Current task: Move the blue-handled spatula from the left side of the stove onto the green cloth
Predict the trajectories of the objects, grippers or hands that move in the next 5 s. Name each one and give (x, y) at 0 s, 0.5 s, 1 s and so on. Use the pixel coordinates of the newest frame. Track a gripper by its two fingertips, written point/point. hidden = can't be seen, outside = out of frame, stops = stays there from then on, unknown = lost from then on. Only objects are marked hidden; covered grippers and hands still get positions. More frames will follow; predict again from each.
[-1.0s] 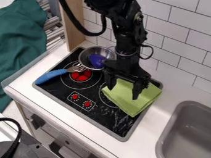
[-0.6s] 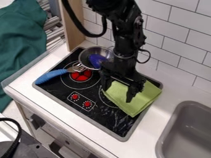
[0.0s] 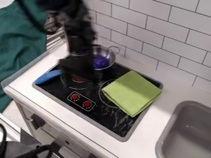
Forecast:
blue-handled spatula: (60, 73) (60, 73) (59, 72) (55, 73) (52, 77) (54, 81) (75, 79) (97, 78) (119, 77) (129, 81) (136, 92)
black robot gripper: (69, 82)/(92, 88) (50, 76)/(69, 84) (49, 71)/(66, 78) (47, 74)/(61, 80) (46, 80)/(55, 83) (49, 84)/(55, 86) (71, 83)/(77, 86) (93, 82)/(100, 86) (115, 81)/(122, 85) (124, 84)/(131, 88) (122, 85)/(134, 92)

